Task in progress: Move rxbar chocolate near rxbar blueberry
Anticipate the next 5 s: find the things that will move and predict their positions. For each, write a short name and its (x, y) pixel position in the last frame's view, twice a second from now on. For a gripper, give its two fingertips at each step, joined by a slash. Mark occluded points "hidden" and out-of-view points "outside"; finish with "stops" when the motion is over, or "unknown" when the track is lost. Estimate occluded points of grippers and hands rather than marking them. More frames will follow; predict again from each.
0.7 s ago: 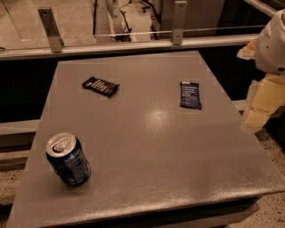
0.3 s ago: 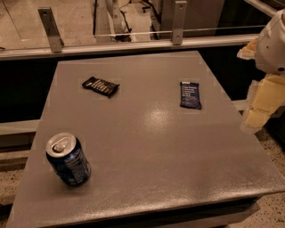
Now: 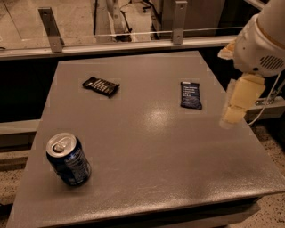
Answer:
robot gripper: (225, 125)/(220, 55) (188, 112)/(188, 50) (173, 106)/(176, 48) (159, 101)/(167, 46) (124, 94)/(142, 44) (108, 92)/(128, 46) (93, 90)/(114, 48) (88, 96)/(110, 57) (88, 102)/(108, 65) (92, 95)/(100, 79) (94, 88)/(99, 79)

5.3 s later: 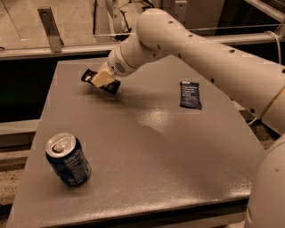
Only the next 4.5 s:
black chocolate RXBAR: (101, 81) (105, 77) (119, 79) (133, 82) (142, 85) (151, 88) (155, 90) stops
robot gripper: (94, 84)/(99, 74) (98, 79)/(102, 69) (112, 81)/(116, 71) (127, 84)/(130, 74) (136, 87)/(139, 77) (145, 90)/(148, 80) (150, 92)/(153, 77) (153, 94)/(159, 70) (160, 99)/(170, 58) (171, 93)/(186, 52)

